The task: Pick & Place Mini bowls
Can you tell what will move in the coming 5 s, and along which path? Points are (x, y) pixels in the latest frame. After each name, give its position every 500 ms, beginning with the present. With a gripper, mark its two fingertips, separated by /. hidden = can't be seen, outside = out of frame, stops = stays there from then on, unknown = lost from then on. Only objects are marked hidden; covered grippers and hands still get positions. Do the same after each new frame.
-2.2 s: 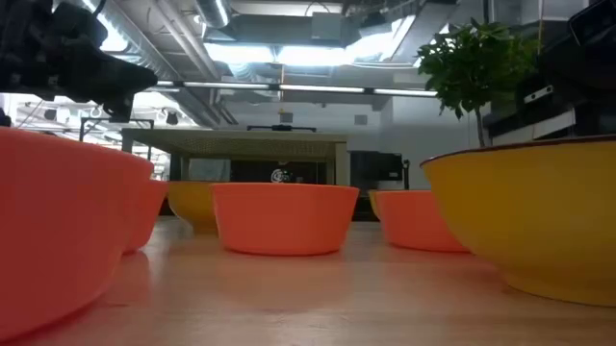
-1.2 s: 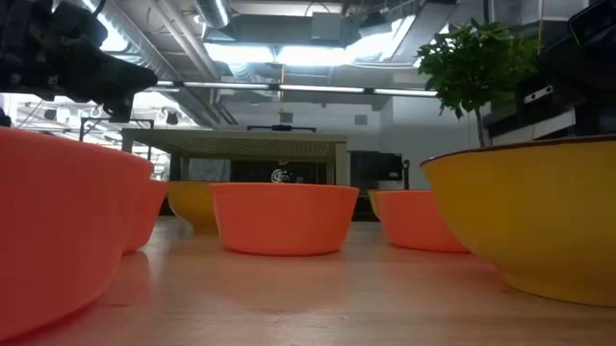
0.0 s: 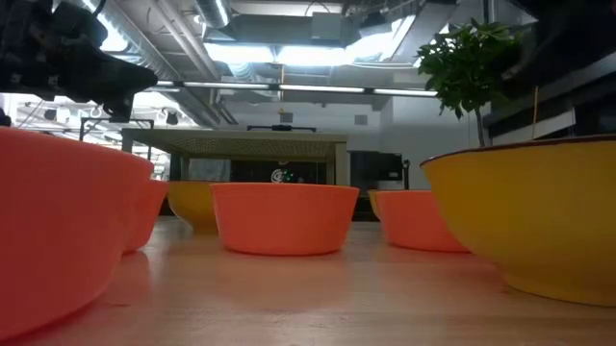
robot's right gripper: (507, 51)/(504, 53) (441, 35)/(439, 37) (421, 102)/(421, 103) (484, 107)/(485, 108) (504, 128)/(504, 128) (491, 154)/(497, 153) (489, 171)/(499, 168) (490, 187)/(496, 182) (492, 184)/(492, 184) (475, 162)/(475, 162) (407, 92)/(407, 92)

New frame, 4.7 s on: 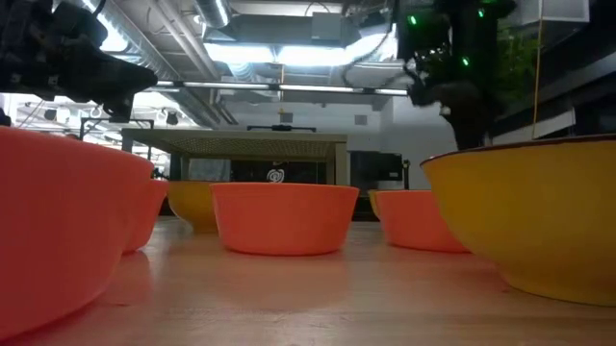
small orange plastic bowl: hidden (395, 105) (336, 56) (303, 44) (292, 78) (303, 111) (305, 118) (303, 122) stops
robot's right gripper: (453, 139)/(453, 139) (378, 61)/(378, 61) (341, 28)/(341, 28) (311, 24)/(311, 24) (299, 64)/(299, 64) (316, 97)/(315, 97) (317, 99)/(316, 97) (314, 72)/(313, 70) (317, 29)/(315, 29) (352, 20)/(351, 23) outside/(417, 2)

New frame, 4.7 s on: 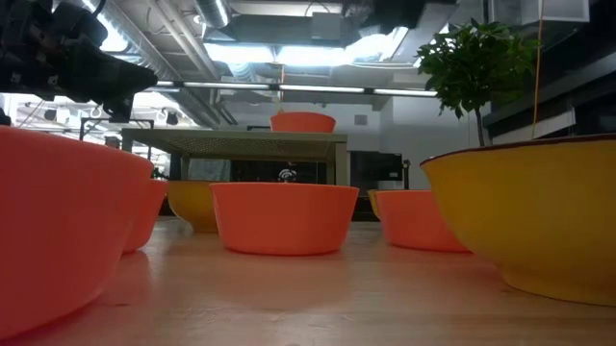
small orange plastic bowl: hidden hidden hidden hidden hidden hidden hidden hidden hidden (527, 124) (420, 64)
robot's right gripper: (381, 11)/(380, 16) outside (527, 41)/(526, 45) (559, 89)/(555, 93) (581, 154)/(578, 151) (596, 196)/(592, 193) (597, 195)/(593, 193) outside (596, 152)/(596, 152) (496, 90)/(496, 90) (396, 14)/(396, 14)

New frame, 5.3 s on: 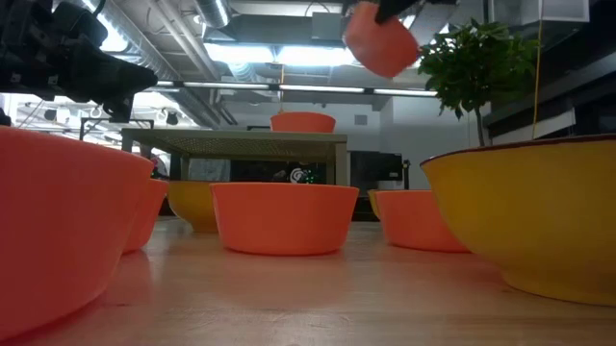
small orange plastic bowl: (380, 39) (333, 23) (319, 24) (306, 54) (300, 81) (305, 90) (307, 99) (309, 106) (312, 109) (313, 112) (312, 116)
robot's right gripper: (368, 5)/(368, 5) outside outside (306, 41)/(306, 41) (308, 67)/(308, 67) (312, 73)/(312, 73) (316, 84)/(315, 84) (315, 89)/(314, 88) (320, 91)/(319, 90) stops

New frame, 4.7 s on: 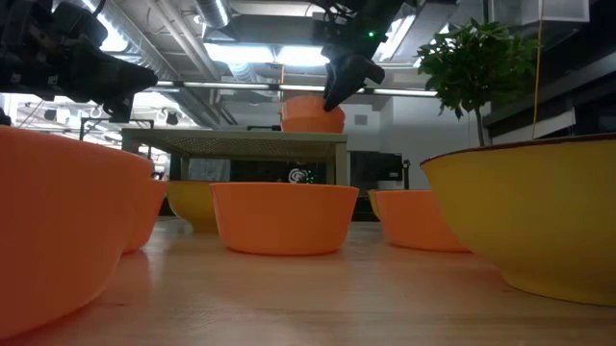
robot's right gripper: (323, 93)/(320, 89) (321, 88)/(321, 88) (319, 79)/(318, 78) (319, 36)/(319, 36) outside/(398, 1) outside outside outside outside outside outside

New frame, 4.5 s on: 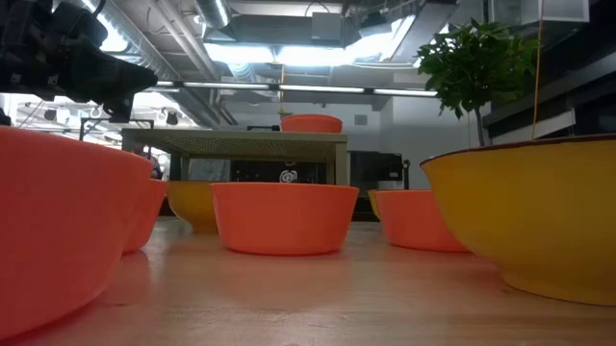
small orange plastic bowl: hidden hidden hidden hidden (511, 24) (352, 23) (315, 54) (309, 73) (313, 87) (315, 96) (311, 102)
robot's right gripper: outside outside outside outside outside outside (297, 36)/(297, 36) (303, 59)/(303, 59) (304, 62)/(304, 62) (311, 75)/(311, 75) (306, 88)/(306, 88)

